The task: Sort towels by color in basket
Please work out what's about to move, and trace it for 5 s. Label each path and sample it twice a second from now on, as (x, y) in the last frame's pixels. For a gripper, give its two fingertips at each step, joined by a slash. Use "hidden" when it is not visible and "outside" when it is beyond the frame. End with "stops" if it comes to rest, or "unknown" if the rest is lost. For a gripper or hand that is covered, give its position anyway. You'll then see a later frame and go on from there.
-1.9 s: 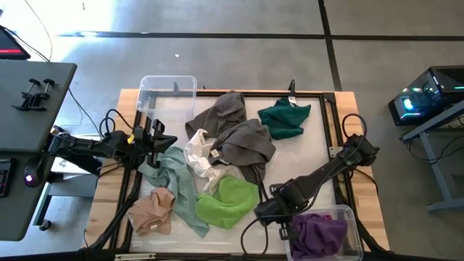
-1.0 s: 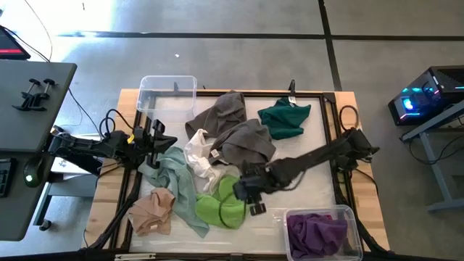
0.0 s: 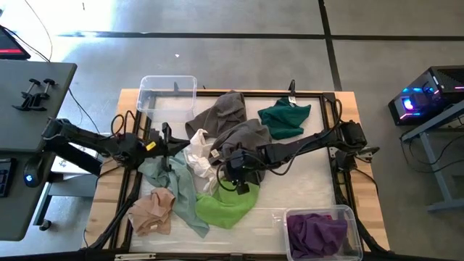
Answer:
white towel: (205, 162) (205, 162) (205, 162) (205, 162) (204, 161) (195, 149) (181, 99) (158, 78) (164, 93) (169, 99) (171, 101)
lime green towel: (228, 202) (228, 202) (228, 202) (228, 202) (228, 202) (219, 197) (212, 188) stops
robot's left gripper: (190, 142)/(190, 142) (203, 151)/(203, 151) (202, 157)/(203, 159) (201, 158)/(206, 169) (199, 163)/(200, 163) (192, 141)/(192, 141) (173, 87)/(173, 87) (151, 60)/(151, 60) (171, 77)/(171, 77) (170, 77)/(174, 82) (164, 83)/(167, 85)

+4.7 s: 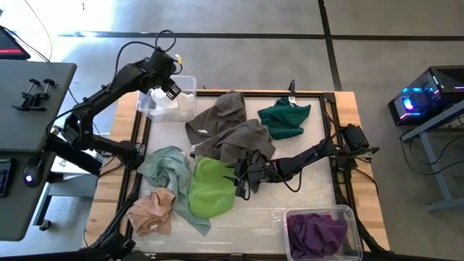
dark gray towel: (241, 149) (241, 149) (241, 149) (241, 150) (240, 150) (240, 151) (240, 150) (242, 149) (247, 149) (259, 146) (264, 144)
robot's left gripper: (164, 76)/(169, 81) (165, 90)/(165, 90) (169, 96)/(170, 97) (172, 80)/(175, 83) (205, 112)/(207, 115) (215, 142)/(215, 145) (221, 147)/(222, 151) (223, 155)/(223, 159) (224, 148)/(225, 153) stops
robot's right gripper: (224, 176)/(226, 167) (224, 176)/(226, 167) (225, 176)/(226, 167) (224, 162)/(227, 153) (243, 145)/(246, 137) (236, 152)/(239, 145) (239, 151)/(239, 150) (241, 139)/(241, 138) (243, 151)/(243, 151) (265, 134)/(265, 134) (270, 123)/(270, 123)

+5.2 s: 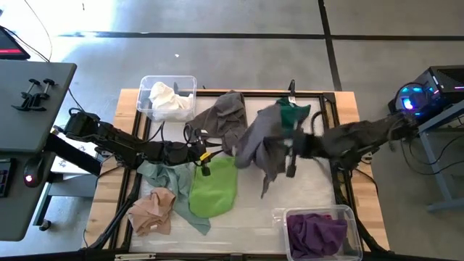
dark gray towel: (262, 144) (255, 173) (255, 173) (255, 173) (255, 173) (255, 175) (254, 174) (279, 181) (299, 203) (317, 228) (321, 234)
robot's left gripper: (222, 146)/(223, 150) (222, 145)/(223, 149) (223, 146)/(224, 150) (224, 155)/(225, 159) (226, 171)/(225, 174) (237, 167)/(237, 167) (232, 156)/(232, 156) (226, 151)/(226, 151) stops
robot's right gripper: (263, 139)/(263, 139) (265, 166)/(265, 166) (264, 169)/(264, 156) (267, 168)/(269, 155) (255, 173)/(256, 159) (251, 172)/(252, 163) (252, 169)/(253, 167) (272, 172)/(272, 170) (319, 210)/(320, 208) (313, 229)/(314, 227) (312, 227)/(313, 222)

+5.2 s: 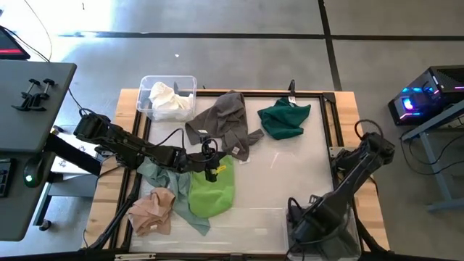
clear plastic basket: (323, 236) (322, 233) (319, 231) (318, 230) stops
robot's left gripper: (226, 153)/(226, 153) (226, 153)/(226, 154) (227, 154)/(227, 155) (228, 154)/(228, 154) (228, 154)/(228, 154) (228, 154)/(228, 154) (228, 155)/(228, 156) (232, 149)/(232, 149) (226, 163)/(225, 169) (219, 178)/(218, 186) (217, 168)/(215, 178)
robot's right gripper: (309, 232)/(311, 224) (326, 234)/(331, 227) (317, 238)/(319, 235) (315, 231)/(315, 230) (303, 219)/(304, 218) (301, 184)/(301, 183) (325, 192)/(326, 191) (305, 166)/(306, 165) (262, 165)/(263, 164) (257, 167)/(257, 166) (254, 166)/(254, 165)

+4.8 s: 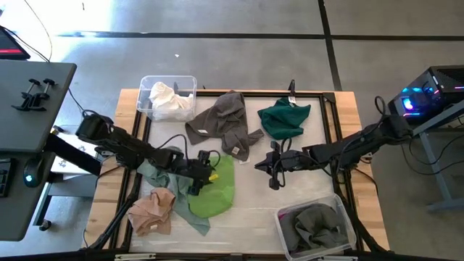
lime green towel: (212, 188) (220, 186) (217, 160) (222, 154) (229, 173) (233, 167) (232, 170) (230, 170) (226, 165) (221, 159) (190, 109)
robot's left gripper: (216, 170)/(213, 181) (220, 172)/(220, 174) (215, 143)/(215, 143) (220, 164)/(220, 164) (228, 173)/(228, 175) (235, 147)/(235, 155) (236, 171)/(233, 178) (241, 155)/(241, 168) (233, 161)/(232, 170) (224, 158)/(224, 159) (180, 88)/(180, 88)

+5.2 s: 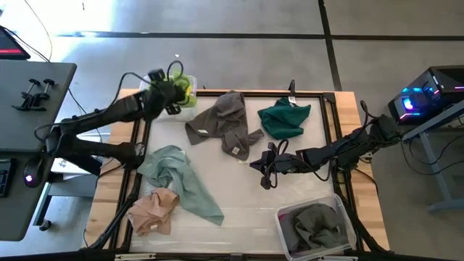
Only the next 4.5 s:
lime green towel: (178, 89) (170, 93) (168, 95) (169, 98) stops
gray towel with white tags: (225, 125) (225, 125) (225, 125) (225, 125) (225, 125) (225, 125) (225, 125) (225, 126) (228, 133) (234, 149)
robot's left gripper: (174, 82)/(174, 82) (172, 84)/(174, 88) (167, 81)/(173, 86) (176, 101)/(176, 101) (171, 92)/(174, 94) (179, 93)/(181, 95) (196, 127)/(197, 129) (201, 142)/(202, 144) (203, 144)/(204, 146) (199, 140)/(200, 142)
robot's right gripper: (250, 166)/(250, 165) (250, 165)/(250, 164) (250, 164)/(250, 163) (250, 164)/(250, 163) (250, 163)/(250, 163) (248, 153)/(249, 150) (231, 139)/(235, 128) (222, 125)/(227, 116) (229, 130)/(230, 129) (238, 141)/(238, 141)

